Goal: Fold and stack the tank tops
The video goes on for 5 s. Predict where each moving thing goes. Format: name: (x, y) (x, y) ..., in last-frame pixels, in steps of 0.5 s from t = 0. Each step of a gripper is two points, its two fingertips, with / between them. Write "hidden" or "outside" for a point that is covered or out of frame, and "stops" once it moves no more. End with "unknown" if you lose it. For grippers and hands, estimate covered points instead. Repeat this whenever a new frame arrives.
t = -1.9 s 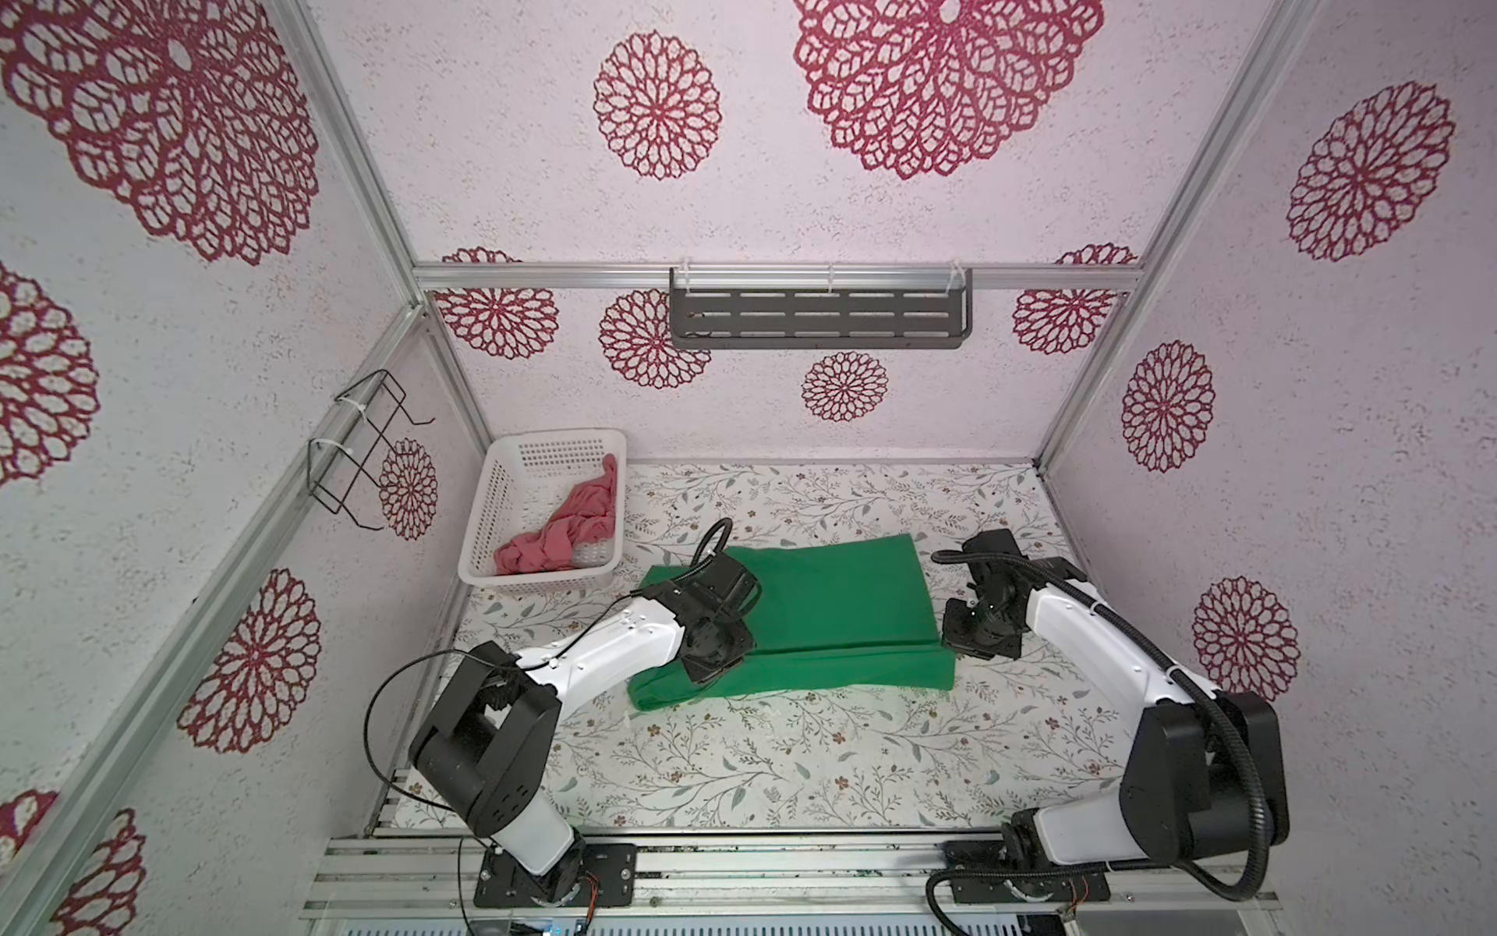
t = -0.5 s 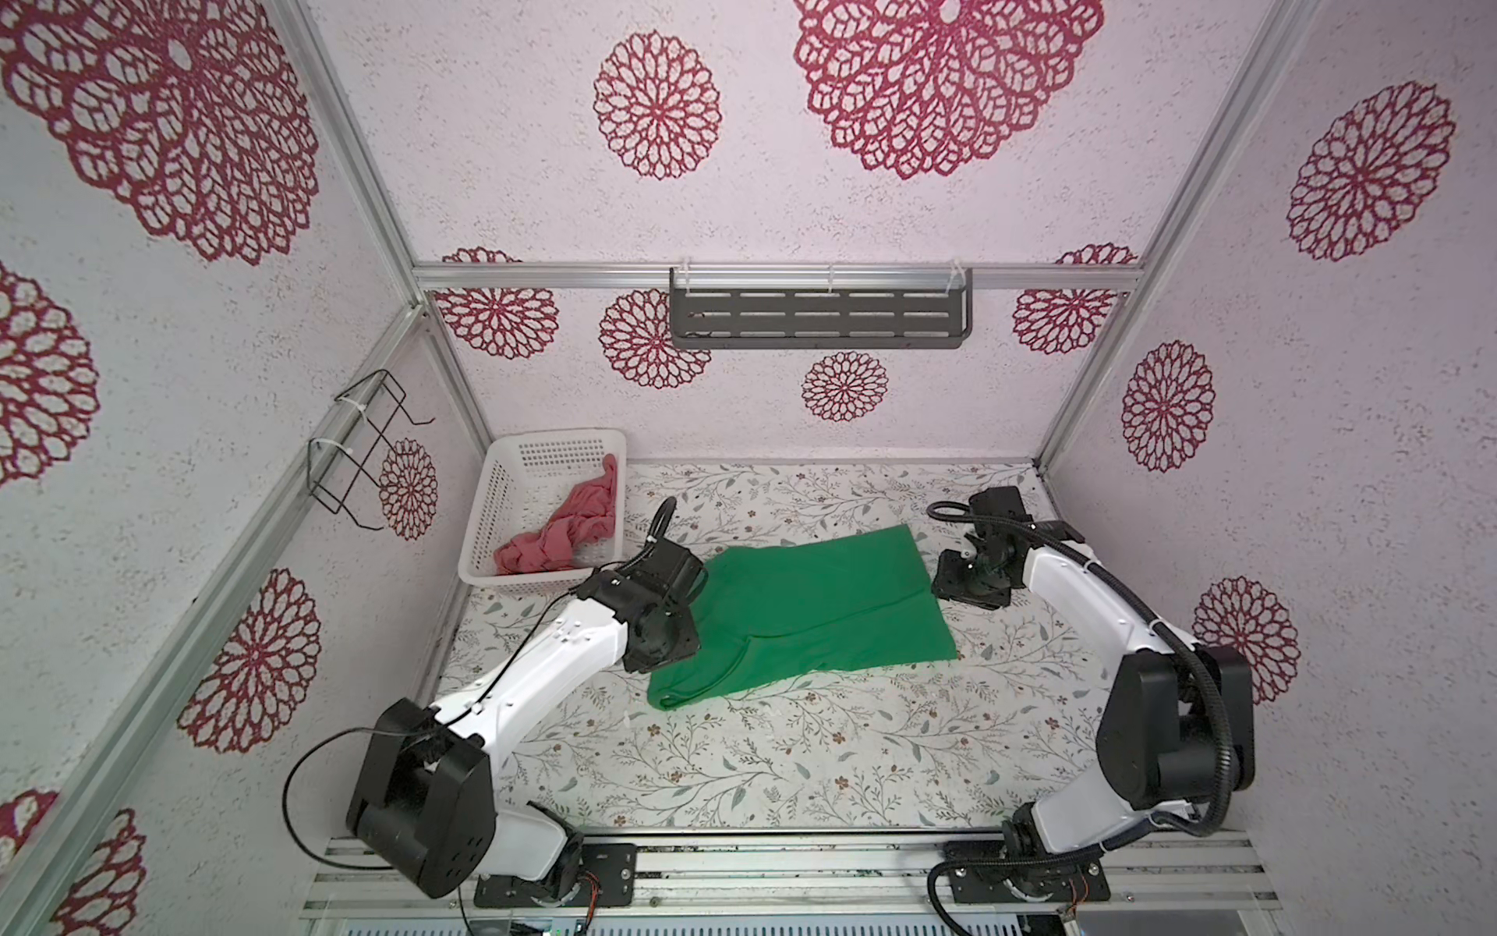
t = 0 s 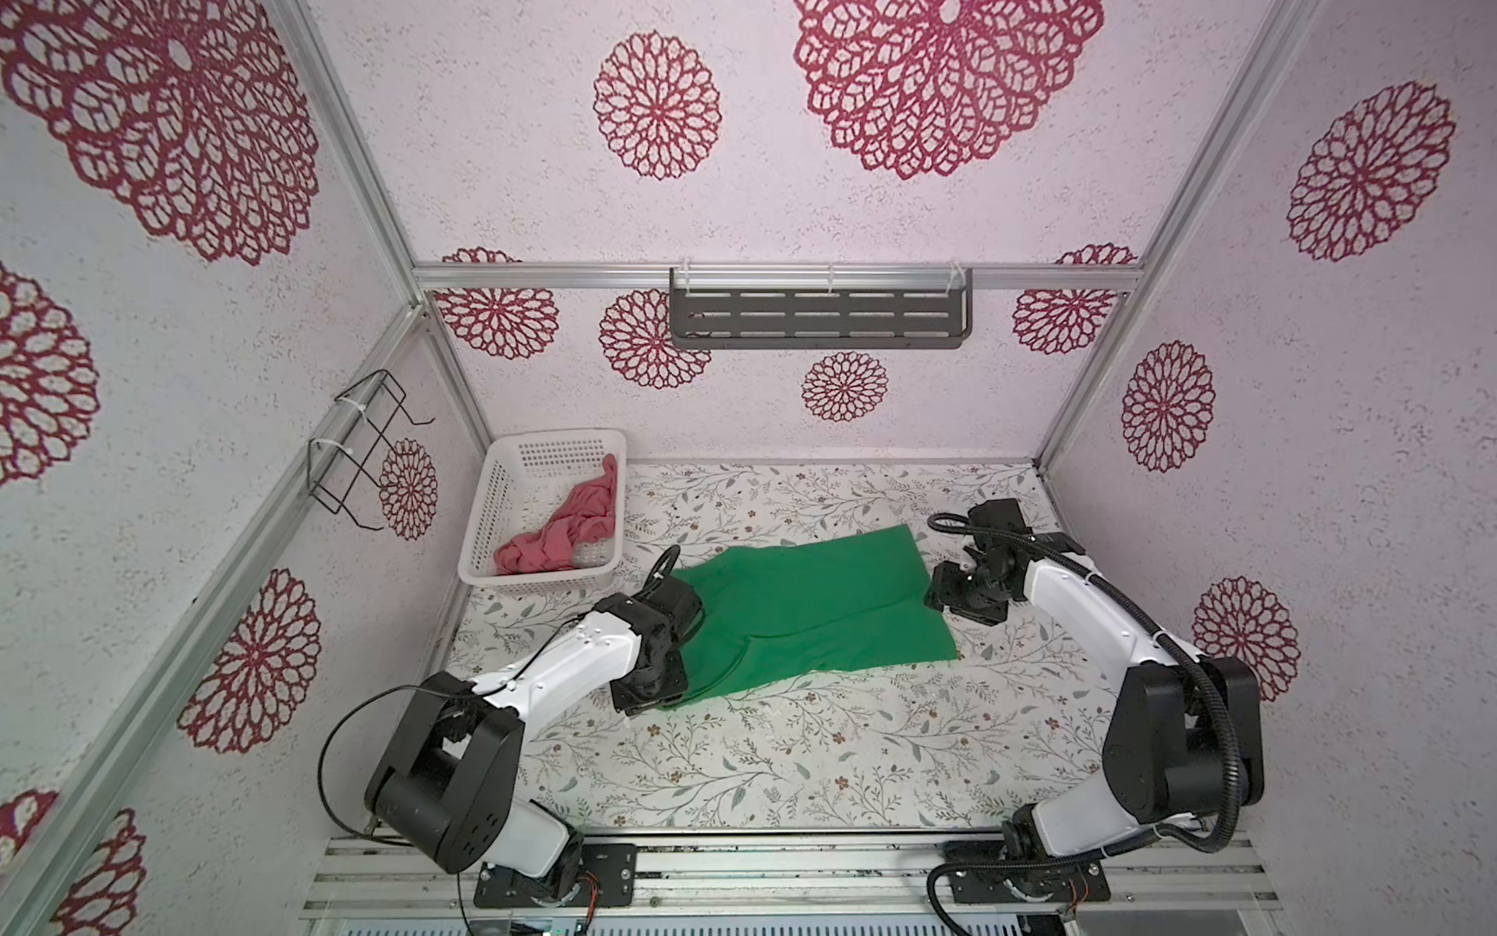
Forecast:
green tank top: (802, 613) (802, 613) (798, 613) (794, 613) (793, 613) (793, 614) (793, 623) (795, 651) stops
robot's left gripper: (644, 706)/(665, 700) (659, 697)/(660, 697) (647, 687)/(648, 687) (629, 678)/(650, 672) (598, 645)/(631, 637) (738, 636)/(758, 633) (735, 662)/(753, 658) (727, 645)/(751, 640) (715, 570)/(739, 569) (722, 583)/(740, 581) (732, 583)/(733, 583)
robot's right gripper: (927, 601)/(958, 610) (926, 609)/(957, 619) (918, 613)/(944, 621) (932, 618)/(955, 624) (921, 600)/(945, 606) (904, 634)/(918, 638) (924, 655)/(938, 659) (929, 644)/(953, 651) (912, 575)/(934, 578) (899, 568)/(923, 571) (901, 567)/(914, 568)

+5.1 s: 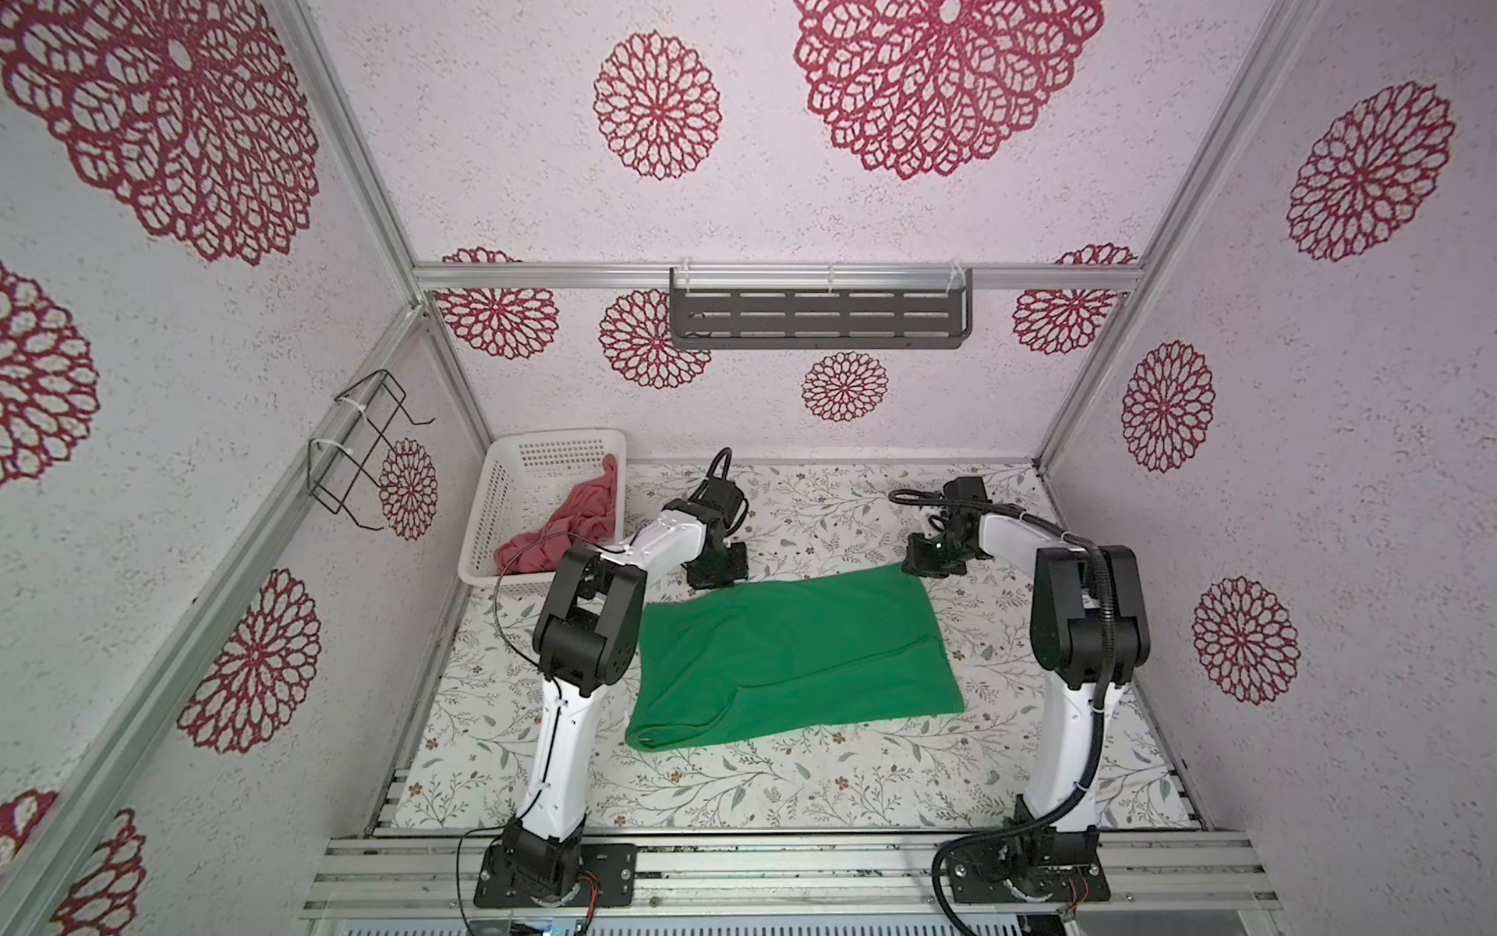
robot's left gripper: (732, 583)/(732, 583) (730, 565)/(730, 565) (724, 583)/(725, 583) (727, 620)/(727, 620) (718, 661)/(719, 661) (708, 654)/(728, 650) (735, 662)/(756, 658) (748, 666)/(748, 665) (738, 632)/(739, 632) (721, 575)/(721, 574) (720, 563)/(720, 563)
robot's right gripper: (905, 567)/(911, 567) (913, 557)/(913, 557) (928, 575)/(928, 575) (937, 619)/(937, 619) (942, 647)/(946, 648) (944, 628)/(961, 632) (927, 639)/(946, 645) (931, 648)/(944, 652) (934, 608)/(934, 608) (916, 551)/(916, 551) (909, 533)/(911, 533)

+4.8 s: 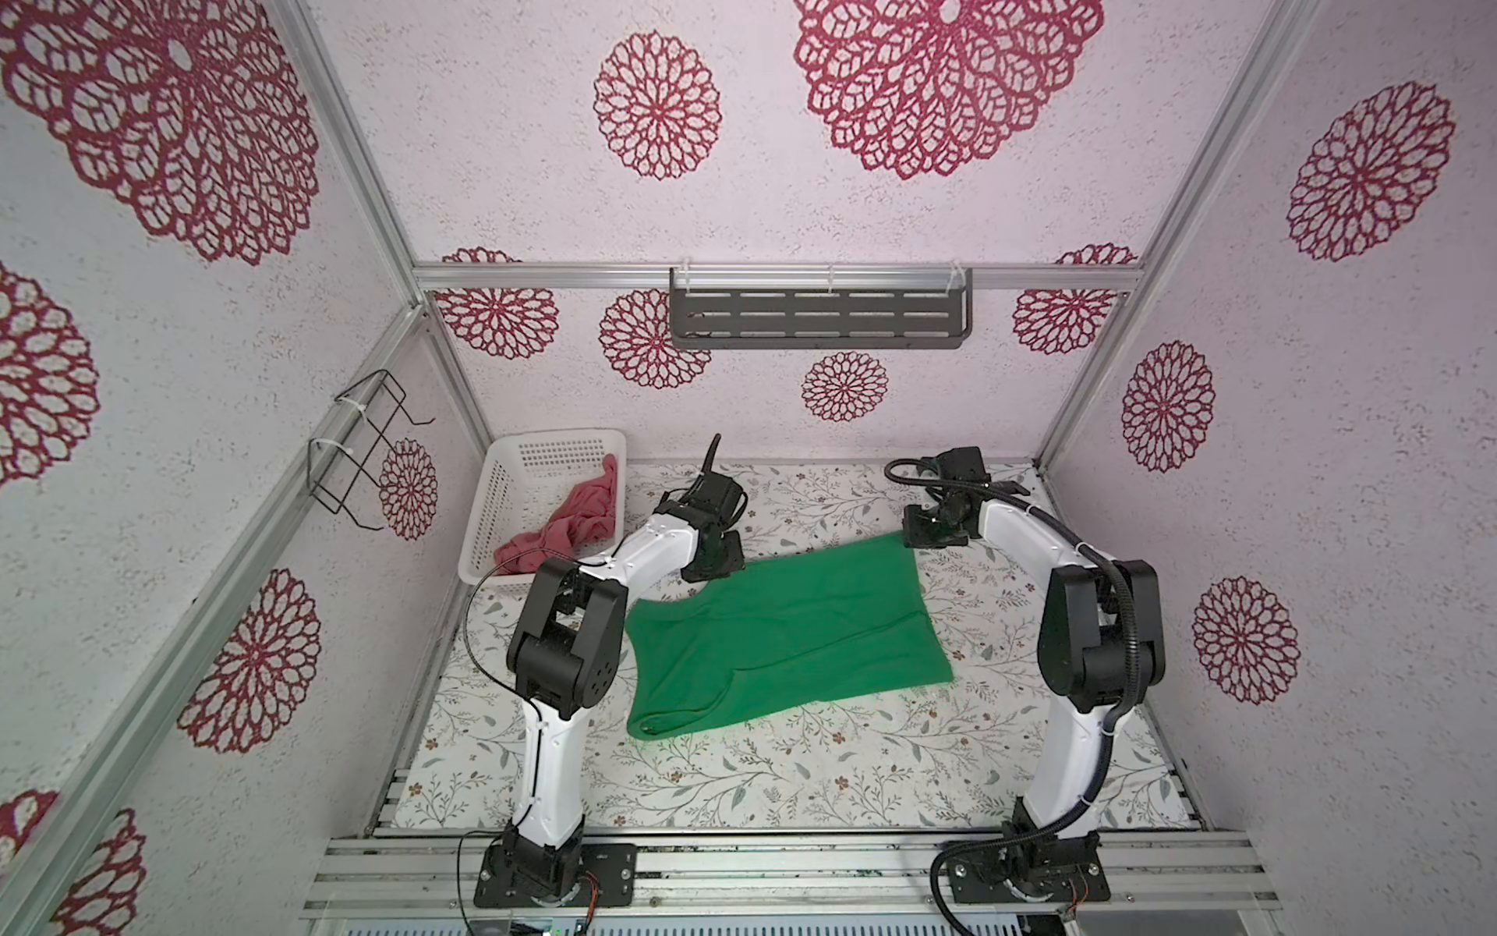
green tank top: (791, 636) (789, 645) (787, 656) (786, 661) stops
robot's left gripper: (720, 566)/(720, 566) (712, 580)/(712, 580) (723, 668)/(724, 667) (657, 634)/(690, 618) (621, 619)/(646, 609) (635, 643)/(636, 642) (613, 686)/(633, 676) (637, 657)/(664, 646) (711, 674)/(734, 666) stops
robot's right gripper: (910, 534)/(911, 534) (916, 559)/(918, 559) (928, 618)/(937, 618) (928, 576)/(953, 580) (897, 603)/(919, 609) (896, 629)/(912, 635) (914, 618)/(933, 625) (924, 616)/(933, 618) (901, 610)/(916, 614) (912, 611)/(913, 611) (917, 641)/(925, 643)

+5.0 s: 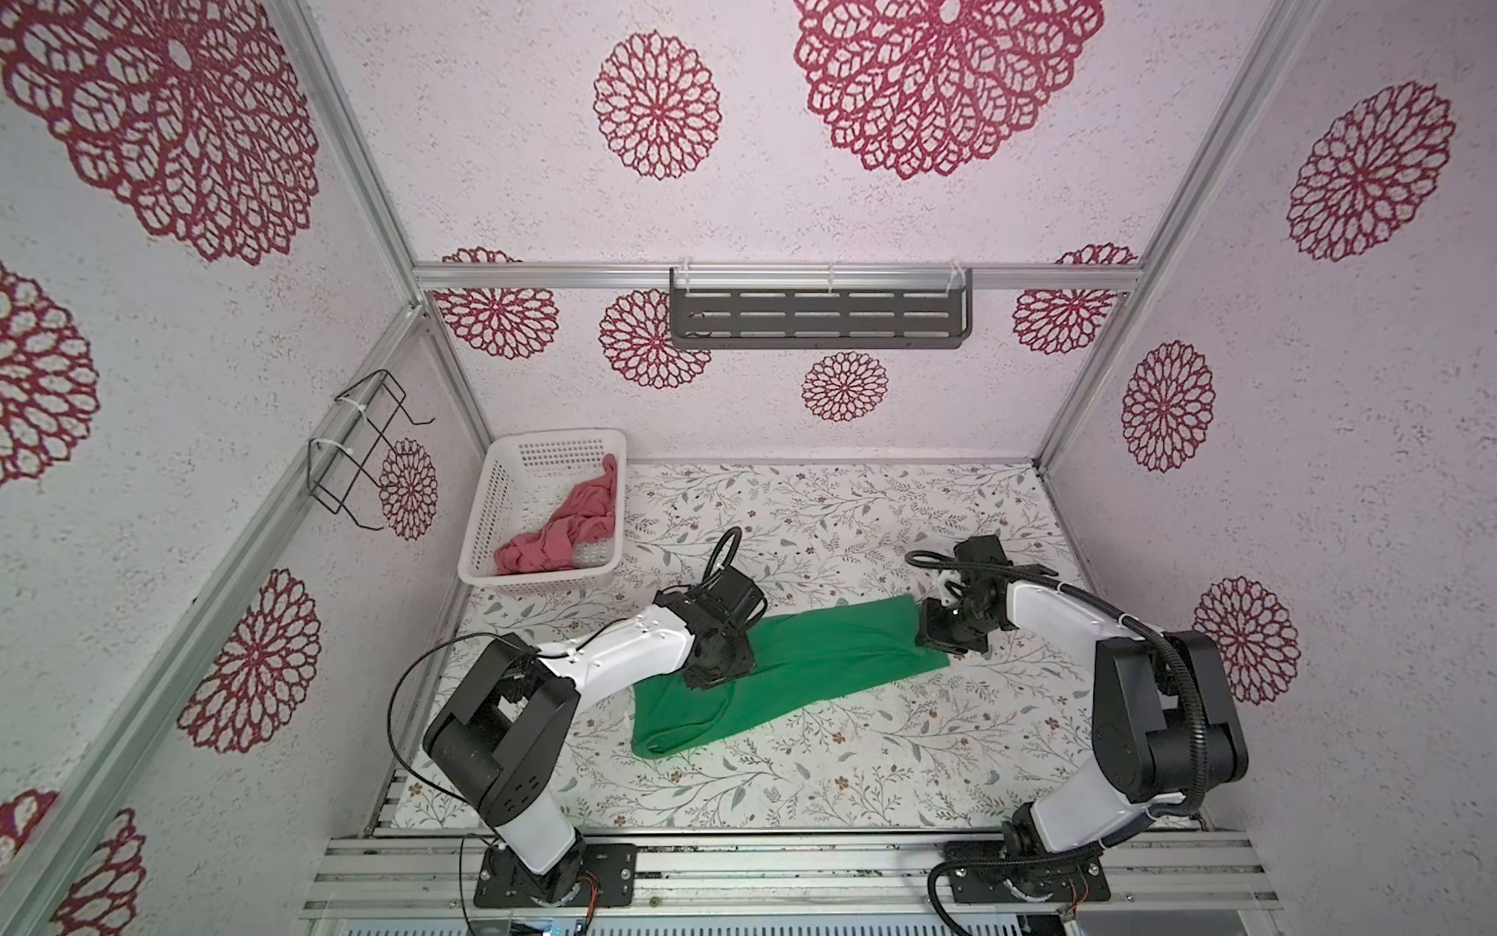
robot's left gripper: (722, 674)/(740, 667) (725, 670)/(743, 664) (728, 665)/(749, 658) (730, 670)/(746, 665) (736, 669)/(736, 668) (729, 655)/(738, 652) (727, 668)/(732, 667) (718, 621)/(718, 621) (703, 583)/(704, 583) (716, 657)/(716, 657) (691, 659)/(728, 645)
robot's right gripper: (917, 641)/(925, 643) (909, 646)/(923, 650) (912, 645)/(930, 651) (912, 653)/(931, 661) (919, 647)/(920, 647) (920, 604)/(920, 605) (920, 611)/(920, 611) (910, 565)/(910, 565) (905, 533)/(905, 533) (917, 601)/(917, 601) (935, 576)/(951, 581)

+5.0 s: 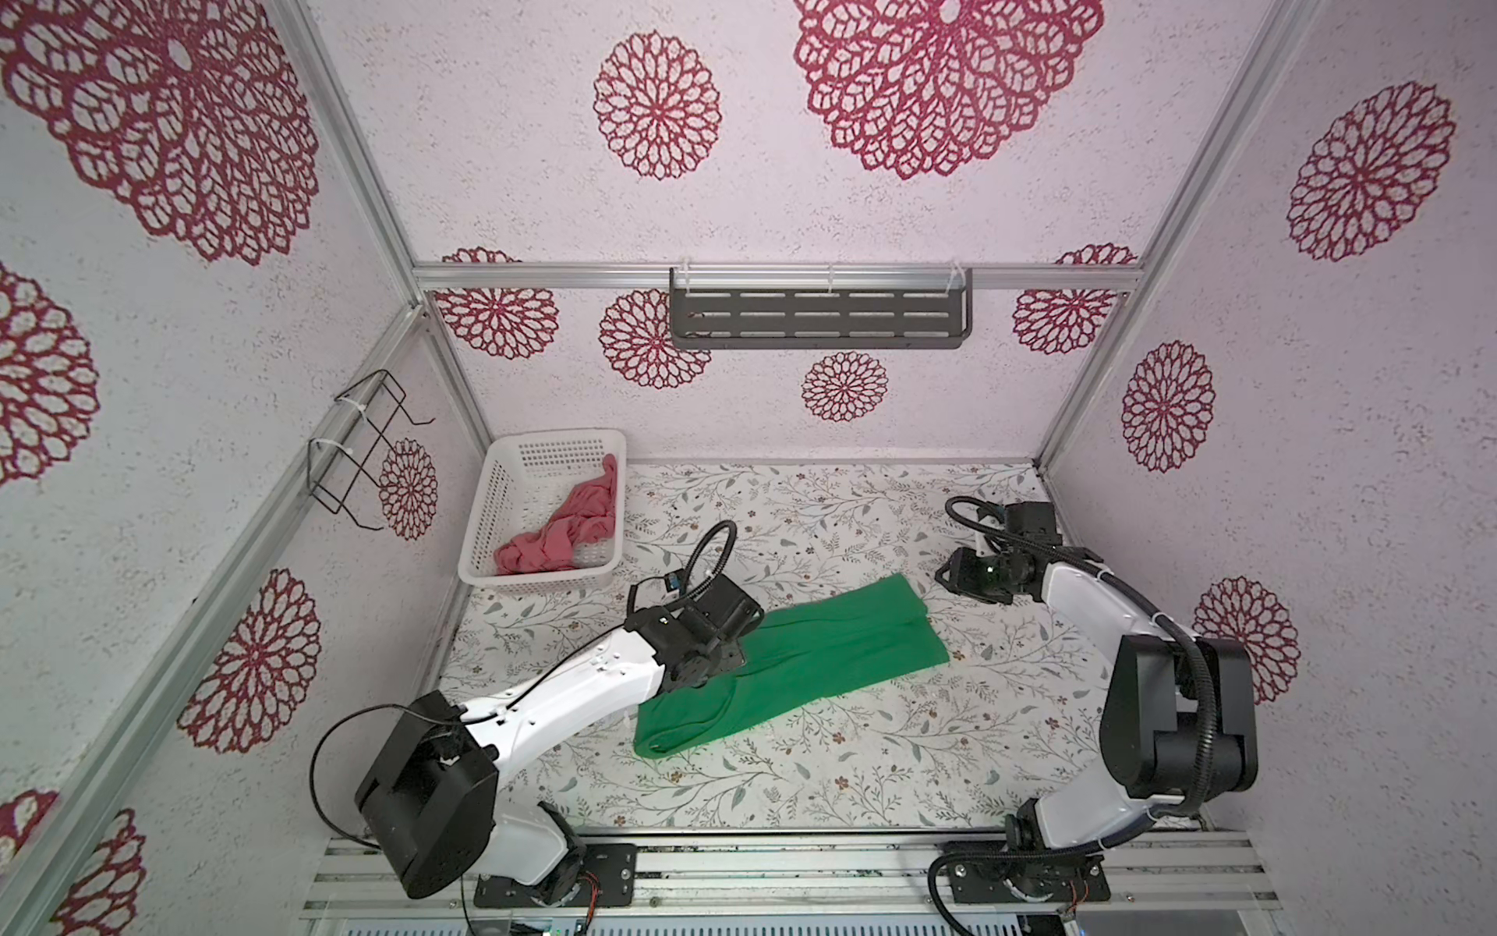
green tank top: (788, 662) (788, 662) (788, 663) (790, 664) (805, 663) (836, 660) (848, 662) (842, 655) (822, 645) (800, 634) (800, 634)
robot's left gripper: (691, 659)/(728, 645) (726, 629)/(743, 623) (706, 676)/(731, 667) (691, 695)/(709, 689) (702, 683)/(719, 677) (761, 579)/(785, 579) (732, 595)/(759, 590) (768, 601)/(791, 593) (761, 565)/(790, 561) (732, 635)/(761, 628) (731, 720)/(759, 714)
robot's right gripper: (935, 576)/(951, 581) (897, 604)/(908, 608) (934, 605)/(948, 610) (874, 598)/(879, 598) (893, 649)/(897, 649) (894, 663)/(929, 670) (877, 647)/(895, 647) (867, 673)/(880, 674) (815, 659)/(839, 661) (843, 644)/(863, 647) (847, 583)/(863, 586)

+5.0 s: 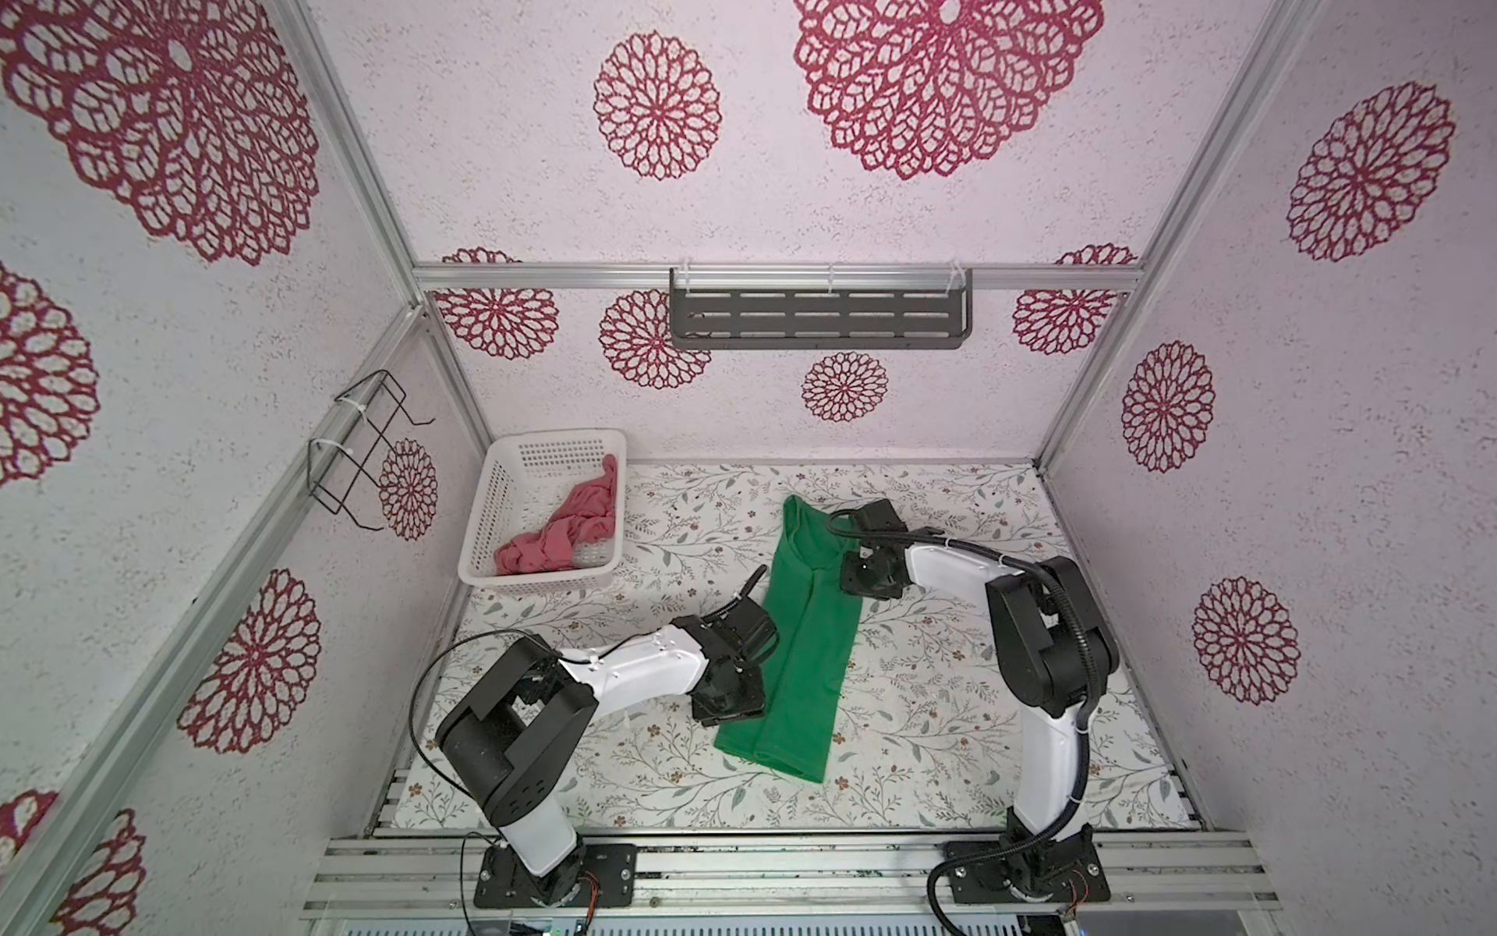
green tank top: (800, 634) (805, 622) (805, 622) (806, 622) (807, 622) (808, 619) (807, 600) (805, 577) stops
robot's left gripper: (731, 720)/(759, 714) (756, 701)/(787, 696) (730, 741)/(765, 731) (743, 747)/(765, 738) (752, 745)/(754, 744) (748, 745)/(748, 745) (756, 669)/(756, 669) (754, 587)/(755, 587) (763, 560)/(769, 559) (739, 555)/(762, 550) (757, 611)/(773, 609)
robot's right gripper: (847, 583)/(863, 586) (853, 553)/(876, 556) (862, 650)/(888, 655) (841, 734)/(863, 744) (840, 747)/(845, 749) (853, 745)/(854, 745) (854, 679)/(854, 679) (846, 590)/(846, 590) (850, 571)/(853, 572) (870, 560)/(893, 564) (820, 619)/(832, 623)

